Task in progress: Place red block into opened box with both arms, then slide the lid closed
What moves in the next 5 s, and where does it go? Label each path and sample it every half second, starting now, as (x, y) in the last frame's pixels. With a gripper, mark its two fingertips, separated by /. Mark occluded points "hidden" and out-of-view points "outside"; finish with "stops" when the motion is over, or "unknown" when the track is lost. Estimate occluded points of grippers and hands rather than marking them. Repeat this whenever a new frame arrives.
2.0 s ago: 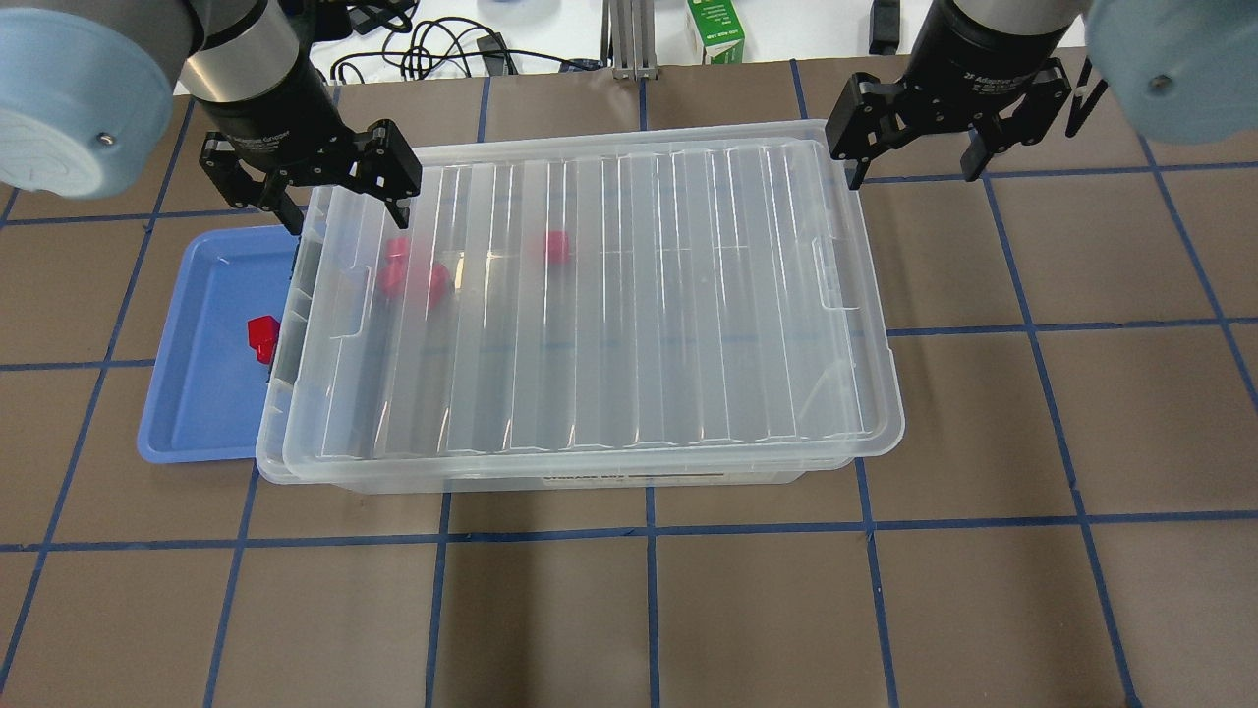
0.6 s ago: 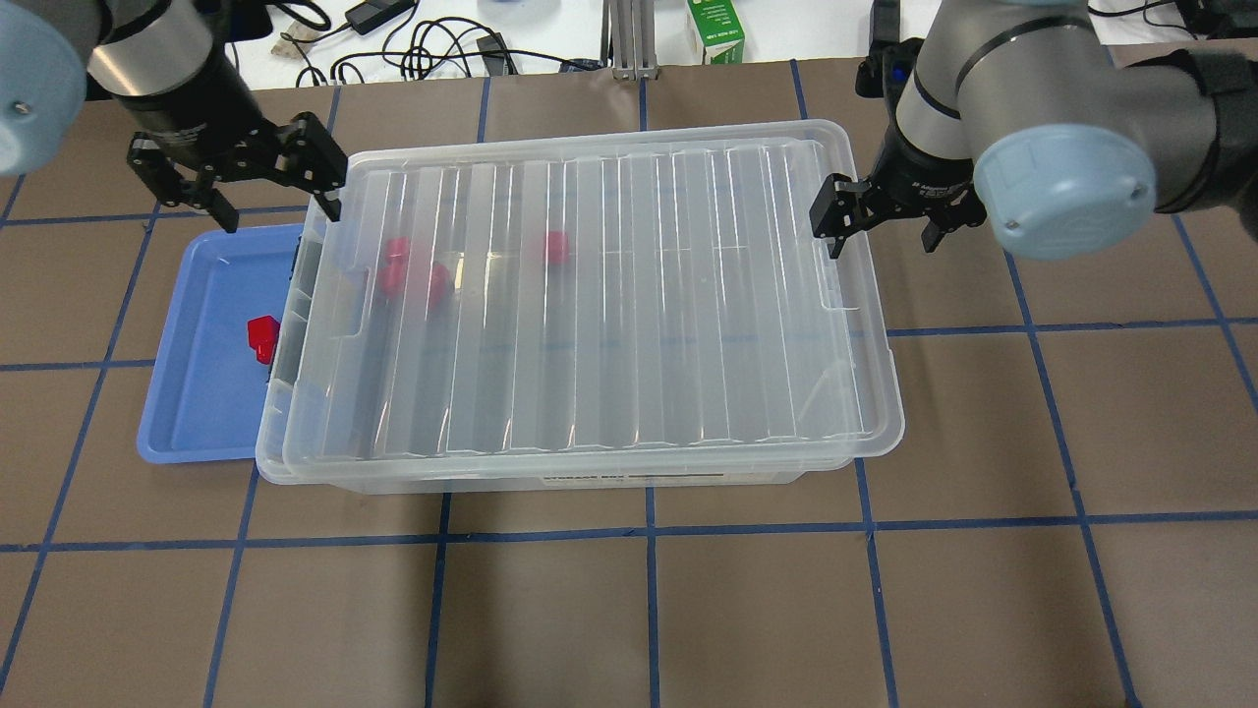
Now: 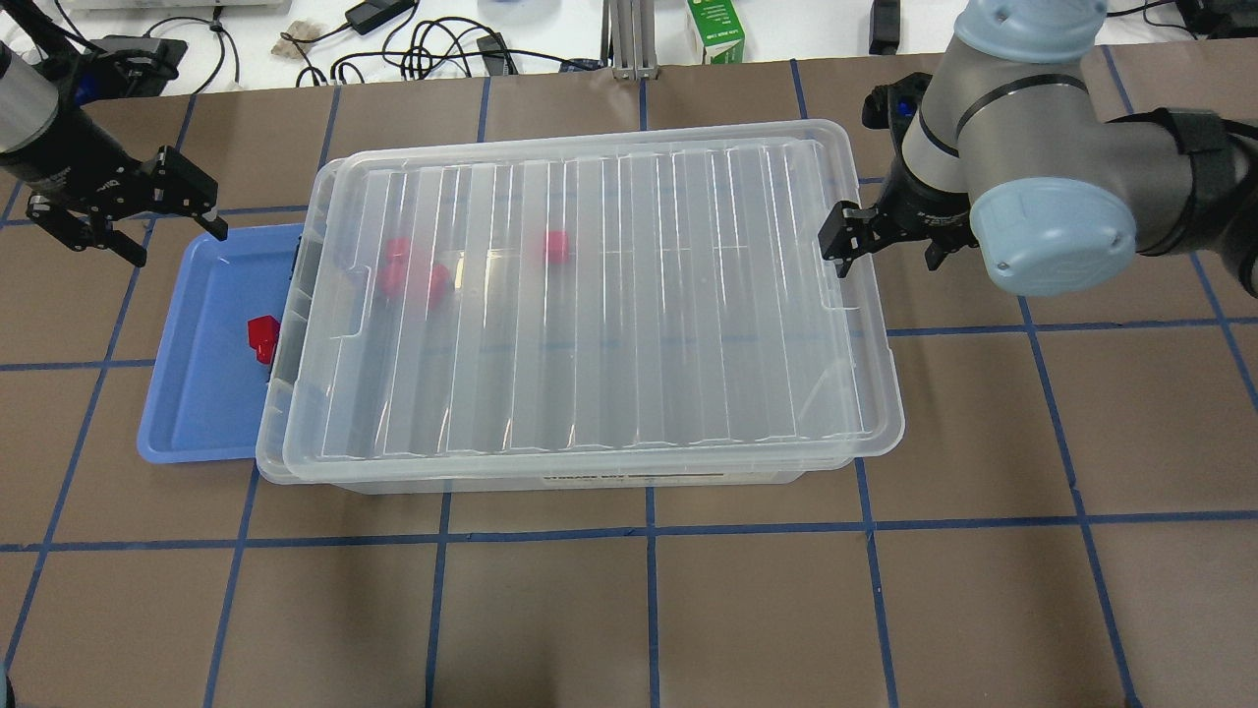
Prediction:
clear plastic lid: (590, 295) (635, 291) (706, 286) (742, 285) (766, 285) stops
red block: (263, 338) (263, 338) (263, 338) (261, 340) (258, 342) (240, 295) (232, 252) (307, 297) (381, 341) (417, 368) (429, 385)
robot's left gripper: (148, 260)/(224, 235) (187, 312)/(251, 289) (213, 346)/(275, 317) (227, 358)/(287, 329) (246, 350)/(282, 334) (217, 300)/(241, 290) (235, 249)/(265, 240) (361, 292)/(391, 288) (399, 342)/(426, 339) (411, 373)/(437, 370) (395, 368)/(440, 363)
robot's right gripper: (840, 273)/(924, 267) (897, 267)/(979, 259) (968, 261)/(1053, 255) (1020, 256)/(1108, 255) (1035, 259)/(1124, 258) (1044, 253)/(1135, 252) (1018, 177)/(1121, 176) (905, 157)/(1015, 158) (879, 168)/(988, 168) (865, 170)/(972, 169) (855, 170)/(962, 165)

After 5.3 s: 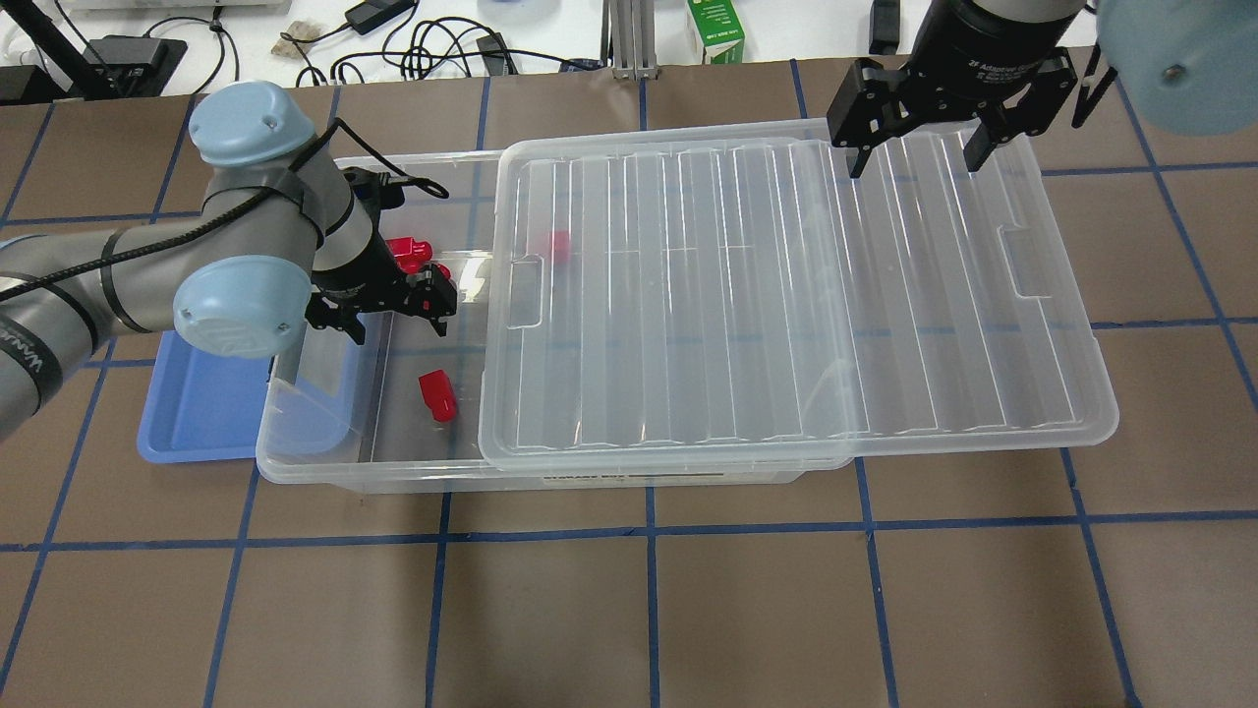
clear plastic lid: (774, 285) (774, 285) (774, 285) (774, 285) (774, 285) (774, 285) (764, 286) (738, 287) (693, 289) (641, 293) (601, 295)
robot's left gripper: (369, 340)/(440, 332) (327, 291)/(411, 280) (298, 241)/(394, 228) (285, 237)/(385, 224) (279, 224)/(380, 215) (273, 222)/(375, 214) (265, 222)/(368, 213) (252, 223)/(359, 220) (233, 218)/(347, 215) (214, 233)/(331, 232) (228, 239)/(341, 236)
robot's right gripper: (855, 169)/(963, 164) (855, 169)/(964, 164) (870, 167)/(977, 159) (1081, 169)/(1188, 155) (1110, 254)/(1203, 243) (1084, 289)/(1173, 279) (1080, 292)/(1167, 283) (1052, 291)/(1139, 284) (977, 295)/(1060, 287) (909, 297)/(991, 289) (885, 294)/(967, 286)

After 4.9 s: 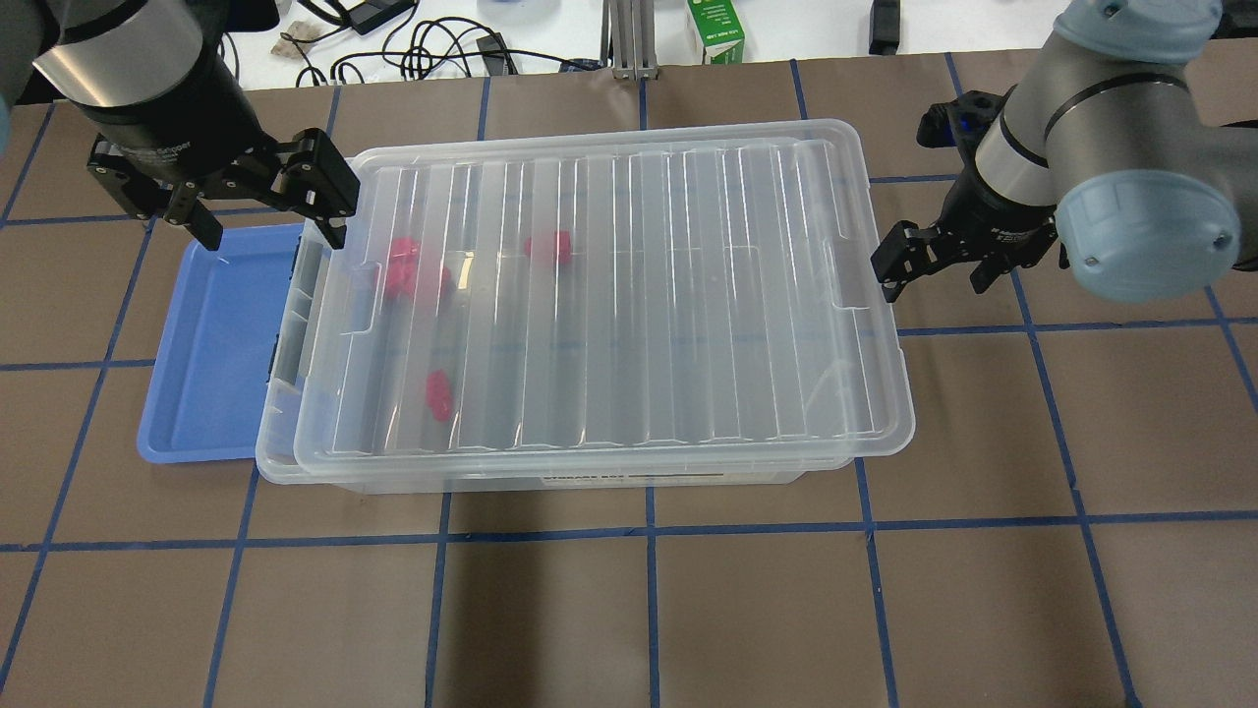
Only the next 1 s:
robot's left gripper: (224, 240)/(337, 238) (256, 243)/(363, 236) (259, 241)/(365, 236)
robot's right gripper: (887, 297)/(969, 289) (906, 227)/(995, 218) (909, 172)/(1016, 170)

